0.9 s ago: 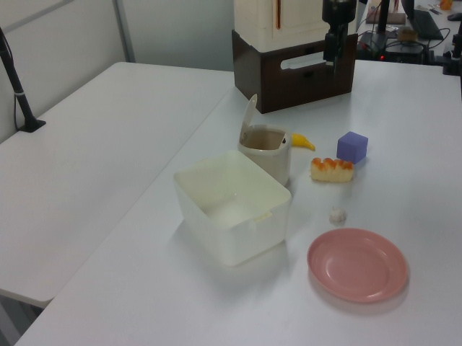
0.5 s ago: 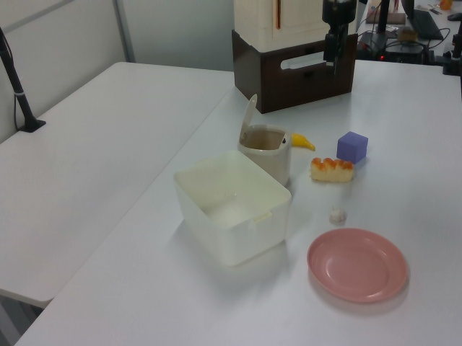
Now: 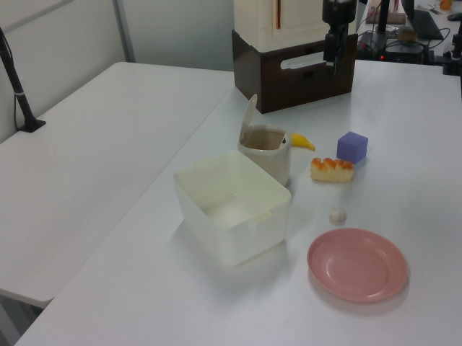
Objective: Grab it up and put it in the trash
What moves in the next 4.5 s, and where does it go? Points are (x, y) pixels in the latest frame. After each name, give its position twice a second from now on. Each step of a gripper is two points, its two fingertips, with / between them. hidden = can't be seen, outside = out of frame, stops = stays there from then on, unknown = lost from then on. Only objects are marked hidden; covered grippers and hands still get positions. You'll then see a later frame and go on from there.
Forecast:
white crumpled paper ball: (338, 215) (338, 215) (338, 215) (338, 215) (338, 215) (338, 215) (338, 218) (321, 179) (292, 132) (267, 119)
gripper: (338, 58)/(330, 73) (338, 58)/(330, 74) (335, 87)/(330, 103) (338, 138)/(335, 158) (337, 173)/(337, 195) (337, 201)/(338, 220) (338, 215)/(339, 223) (325, 190)/(326, 197) (289, 108)/(287, 114) (270, 120)/(264, 131)

